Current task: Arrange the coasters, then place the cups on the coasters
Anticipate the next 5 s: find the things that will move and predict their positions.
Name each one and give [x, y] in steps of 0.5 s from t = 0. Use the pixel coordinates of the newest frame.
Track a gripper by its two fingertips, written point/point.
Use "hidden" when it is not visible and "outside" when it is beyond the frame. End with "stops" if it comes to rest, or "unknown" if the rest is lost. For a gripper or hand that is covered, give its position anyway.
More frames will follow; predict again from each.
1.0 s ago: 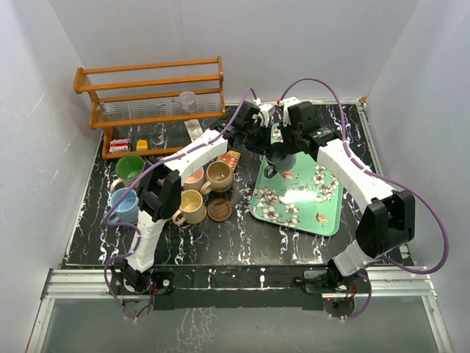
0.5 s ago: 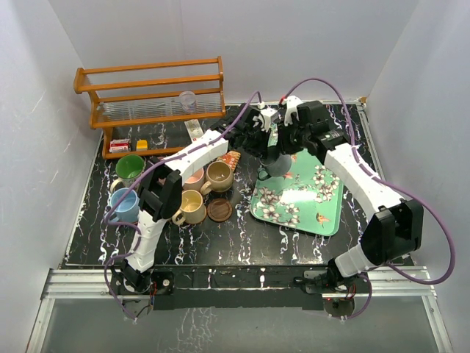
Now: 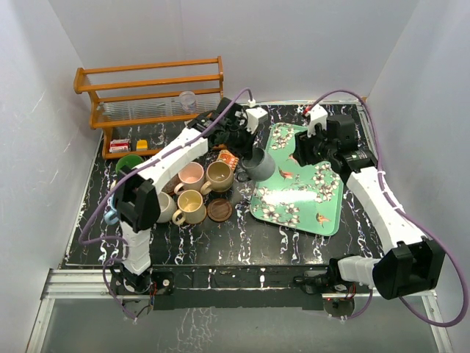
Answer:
grey mug: [257, 165] [237, 194] [229, 199] [223, 202] [221, 204] [219, 205] stops
robot's left gripper: [251, 156]/[252, 157] [228, 183]/[229, 184] [218, 189]/[220, 190] [214, 192]/[216, 193] [212, 193]/[213, 194] [210, 194]/[211, 195] [209, 195]/[211, 196] stops
robot's right gripper: [294, 155]/[305, 150] [302, 176]/[314, 171] [305, 174]/[318, 169] stops

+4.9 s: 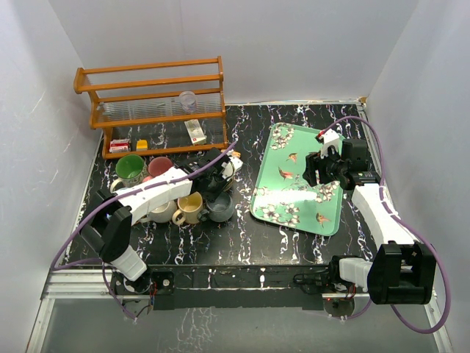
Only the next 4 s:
robot's left gripper: [210, 193]/[214, 197] [210, 192]/[213, 195] [209, 190]/[213, 193] [210, 182]/[219, 190] [173, 142]/[189, 147] [128, 127]/[159, 131] [128, 131]/[158, 136] [128, 133]/[158, 140] [127, 135]/[157, 142]
robot's right gripper: [304, 175]/[319, 169] [304, 175]/[319, 169] [304, 175]/[319, 168] [305, 174]/[320, 167] [312, 159]/[334, 151] [317, 149]/[345, 142] [320, 139]/[350, 132] [323, 135]/[355, 127] [326, 136]/[358, 129]

